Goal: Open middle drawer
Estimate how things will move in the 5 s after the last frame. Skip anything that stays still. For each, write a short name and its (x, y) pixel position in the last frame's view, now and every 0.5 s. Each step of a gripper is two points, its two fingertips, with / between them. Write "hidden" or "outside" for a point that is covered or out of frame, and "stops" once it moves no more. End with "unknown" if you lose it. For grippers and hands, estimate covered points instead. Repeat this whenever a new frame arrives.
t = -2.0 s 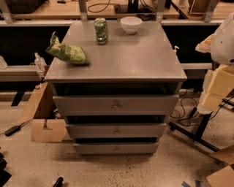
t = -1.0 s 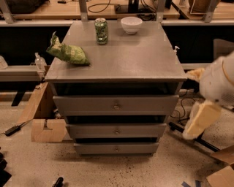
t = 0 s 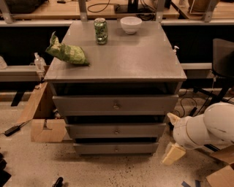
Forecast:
robot gripper: (168, 114)/(165, 163) (163, 121)/(160, 168) (161, 125)/(160, 170) (161, 128)/(162, 169) (162, 129)/(164, 169) (158, 124)/(162, 163) (148, 121)/(154, 156) (143, 122)/(149, 156) (141, 123)/(146, 150) (142, 124)/(145, 142) (143, 127)/(145, 135)

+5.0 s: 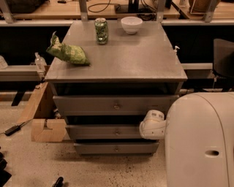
robot gripper: (143, 127)/(145, 135) (144, 128)/(145, 135) (144, 128)/(145, 134) (144, 128)/(145, 134) (144, 128)/(145, 134) (144, 128)/(145, 135) (144, 127)/(145, 138) (143, 121)/(147, 147) (142, 118)/(147, 151) (144, 122)/(148, 146) (147, 130)/(149, 140)

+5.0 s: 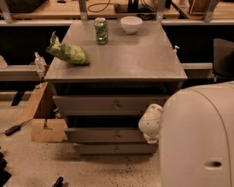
robot gripper: (147, 130)/(149, 140) (150, 137)/(152, 143) (151, 139)/(152, 144) (150, 135)/(151, 141) (149, 129)/(151, 145) (147, 123)/(150, 153) (145, 120)/(149, 154) (146, 124)/(148, 146) (147, 128)/(148, 141) (147, 130)/(148, 137) (147, 131)/(148, 138)

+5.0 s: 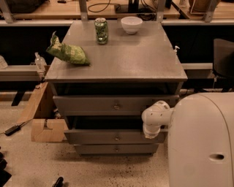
grey drawer with knob: (116, 133) (116, 133) (116, 134) (116, 135) (116, 135) (116, 136) (116, 137) stops
robot gripper: (147, 131)/(148, 138) (147, 131)/(148, 138) (148, 133)/(149, 139) (148, 135)/(149, 141) (148, 136)/(150, 142) (148, 137)/(150, 143) (150, 140)/(151, 146) (150, 142)/(151, 147) stops

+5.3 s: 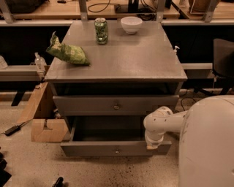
grey drawer with knob: (116, 138) (116, 138) (116, 138) (116, 138) (116, 139) (116, 141) (116, 143) (116, 144) (116, 145) (116, 146) (116, 147)
robot gripper: (150, 142)/(151, 148) (150, 137)/(152, 157) (150, 132)/(153, 162) (150, 131)/(153, 164) (150, 141)/(151, 164) (151, 148)/(152, 161) (152, 154)/(154, 162) (152, 155)/(154, 163) (153, 156)/(154, 164) (153, 159)/(154, 168) (153, 162)/(154, 170)

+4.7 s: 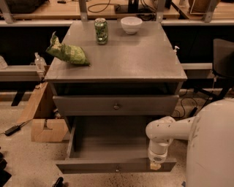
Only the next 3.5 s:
robot gripper: (152, 160)/(154, 169) (153, 162)/(154, 171) (152, 163)/(154, 172) (152, 164)/(154, 174) (152, 165)/(154, 175) (152, 165)/(154, 176) (152, 164)/(154, 177) (152, 156)/(154, 185)

